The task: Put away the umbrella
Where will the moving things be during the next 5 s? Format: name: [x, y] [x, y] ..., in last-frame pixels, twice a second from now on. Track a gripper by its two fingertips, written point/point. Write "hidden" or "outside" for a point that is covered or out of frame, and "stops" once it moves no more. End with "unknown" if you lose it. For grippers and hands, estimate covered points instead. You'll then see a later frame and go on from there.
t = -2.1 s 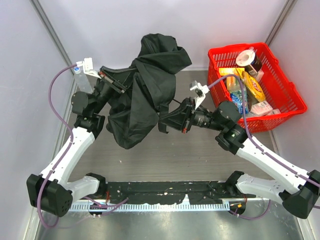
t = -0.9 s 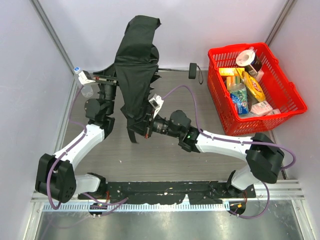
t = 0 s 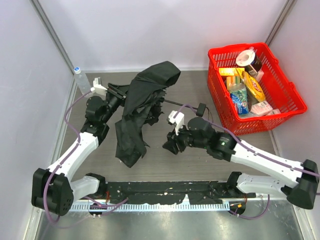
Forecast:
black folding umbrella: [146, 109] [161, 100] [166, 142] [177, 141] [182, 138] [182, 138] [183, 135] [178, 120] [178, 120] [179, 120] [181, 120]
robot's left gripper: [137, 86]/[137, 84] [136, 82]/[137, 82] [129, 79]/[130, 79] [122, 94]/[131, 90] [138, 111]/[147, 109] [146, 124]/[154, 125] [142, 126]/[151, 129] [123, 109]/[136, 110] [141, 109]/[155, 106] [168, 113]/[174, 112] [193, 121]/[196, 121]
robot's right gripper: [163, 145]/[168, 138] [170, 103]/[179, 96] [161, 134]/[165, 130] [148, 116]/[157, 109] [192, 111]/[204, 99] [206, 126]/[208, 110] [207, 127]/[207, 125] [192, 95]/[192, 95] [195, 106]/[208, 98] [196, 115]/[210, 111] [209, 105]/[225, 105]

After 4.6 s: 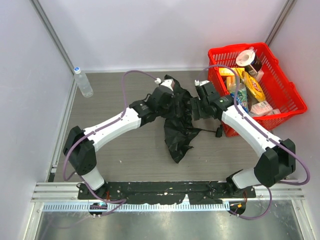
black folding umbrella: [180, 120] [180, 121] [178, 122] [179, 123] [182, 125] [184, 126] [179, 120] [162, 106] [155, 107] [164, 100] [176, 89]
robot's left gripper: [174, 112]/[182, 112] [190, 131]/[198, 132] [162, 115]/[176, 116] [147, 122]/[159, 116] [162, 127]/[171, 119] [175, 129]/[178, 125] [171, 113]/[172, 113] [146, 101]/[147, 100] [144, 101]/[144, 101] [144, 97]/[144, 97] [138, 84]/[141, 81]
robot's right gripper: [198, 116]/[211, 113] [211, 102]/[227, 102] [187, 109]/[201, 105] [174, 115]/[185, 111] [188, 128]/[198, 126] [187, 130]/[197, 127] [188, 119]/[203, 115] [183, 114]/[196, 107] [187, 92]/[202, 83] [176, 127]/[184, 117] [163, 118]/[163, 117]

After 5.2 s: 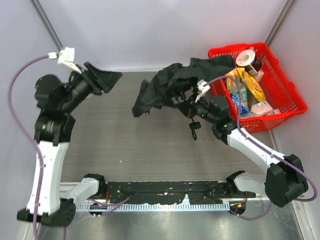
black folding umbrella: [182, 84] [185, 75] [182, 74] [181, 71] [177, 78] [174, 86] [170, 92] [166, 92] [152, 85] [137, 77] [131, 71]
robot's left gripper: [114, 73]/[122, 72] [136, 93]/[147, 97] [149, 101]/[149, 101] [132, 95]/[147, 100] [122, 87]/[138, 91] [143, 84]/[154, 87] [151, 78]/[160, 76] [160, 77]/[162, 76] [138, 68]/[140, 67] [121, 61]/[124, 61] [117, 61]/[120, 60]
robot's right gripper: [176, 105]/[177, 104] [178, 95]/[179, 94] [175, 97]/[176, 97] [172, 91]/[172, 91] [173, 96]/[174, 95] [170, 100]/[170, 99] [167, 108]/[168, 107] [167, 108]/[168, 107] [174, 109]/[185, 101] [156, 89]/[163, 89] [152, 91]/[153, 91]

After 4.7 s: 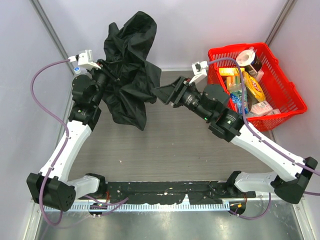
black folding umbrella: [130, 73] [132, 69] [137, 68] [141, 69] [144, 71] [146, 81] [148, 94] [150, 107] [149, 109] [147, 110] [145, 110]
robot's left gripper: [118, 61]/[122, 61] [116, 61]/[120, 60] [123, 62]/[124, 60] [127, 61]/[126, 58] [134, 64]/[132, 61] [136, 71]/[136, 69] [144, 87]/[145, 86] [146, 93]/[148, 92] [147, 92]/[148, 92] [149, 94]/[149, 93] [150, 94]/[151, 93]
robot's right gripper: [153, 89]/[159, 90] [148, 97]/[149, 97] [141, 112]/[141, 112] [144, 129]/[148, 126] [144, 122]/[146, 119] [162, 126]/[170, 119] [153, 109]/[166, 97] [154, 109]/[164, 99] [147, 113]/[157, 100] [144, 118]/[153, 105] [141, 121]/[148, 110]

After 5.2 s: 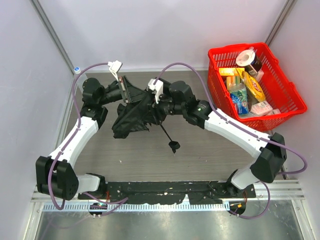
black folding umbrella: [145, 110] [151, 114] [172, 81] [178, 74] [162, 103] [161, 112] [160, 114] [161, 116] [161, 116] stops
robot's left gripper: [151, 95]/[151, 95] [146, 91]/[150, 91] [110, 88]/[122, 86] [107, 110]/[121, 105] [112, 124]/[124, 117] [119, 134]/[128, 125] [139, 135]/[141, 121] [146, 132]/[148, 118] [146, 128]/[148, 118] [148, 121]/[148, 121] [148, 126]/[148, 126]
robot's right gripper: [142, 119]/[146, 113] [150, 122]/[153, 117] [166, 87]/[170, 83] [174, 85]/[176, 81] [162, 123]/[162, 118] [158, 132]/[159, 128] [157, 134]/[157, 131] [156, 135]/[157, 132] [157, 135]/[158, 132] [158, 134]/[160, 131] [157, 138]/[164, 129]

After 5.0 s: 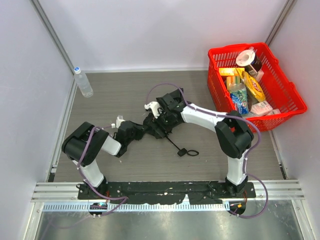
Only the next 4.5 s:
black folding umbrella: [163, 116] [163, 116] [163, 116] [164, 116] [165, 116] [167, 116] [169, 113] [171, 111] stops
robot's left gripper: [148, 127]/[148, 126] [147, 128]/[147, 128] [148, 128]/[148, 128] [148, 130]/[148, 129] [147, 129]/[149, 126] [149, 131]/[154, 119] [154, 125]/[160, 112] [154, 121]/[161, 111] [157, 118]/[160, 115] [157, 120]/[160, 116]
robot's right gripper: [157, 137]/[164, 128] [154, 134]/[162, 121] [153, 139]/[163, 125] [147, 131]/[161, 122] [168, 117]/[168, 117] [172, 118]/[172, 118] [171, 114]/[171, 114] [172, 113]/[172, 113] [174, 116]/[179, 116] [164, 136]/[175, 126]

